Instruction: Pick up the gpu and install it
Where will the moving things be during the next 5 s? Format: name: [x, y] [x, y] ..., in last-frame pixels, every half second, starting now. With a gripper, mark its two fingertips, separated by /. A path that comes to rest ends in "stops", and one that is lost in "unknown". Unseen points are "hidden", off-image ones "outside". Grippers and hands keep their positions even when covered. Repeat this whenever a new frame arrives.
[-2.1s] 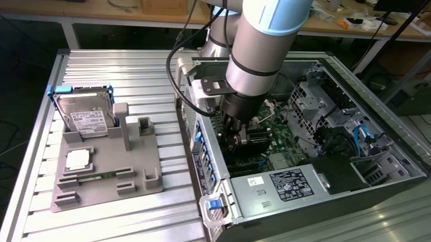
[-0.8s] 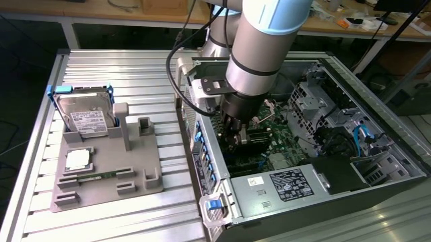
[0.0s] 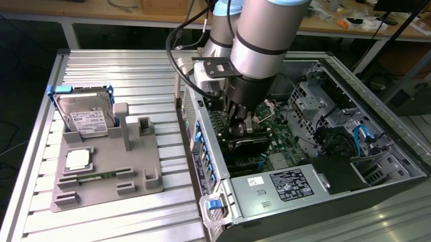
gripper: [230, 133]/[230, 133] [231, 131]/[231, 132] [228, 128]/[231, 135] [228, 128]/[231, 136] [228, 129]/[230, 134] [225, 132]/[225, 132] [222, 133]/[222, 133] [221, 132]/[221, 132] [216, 132]/[217, 133] stops

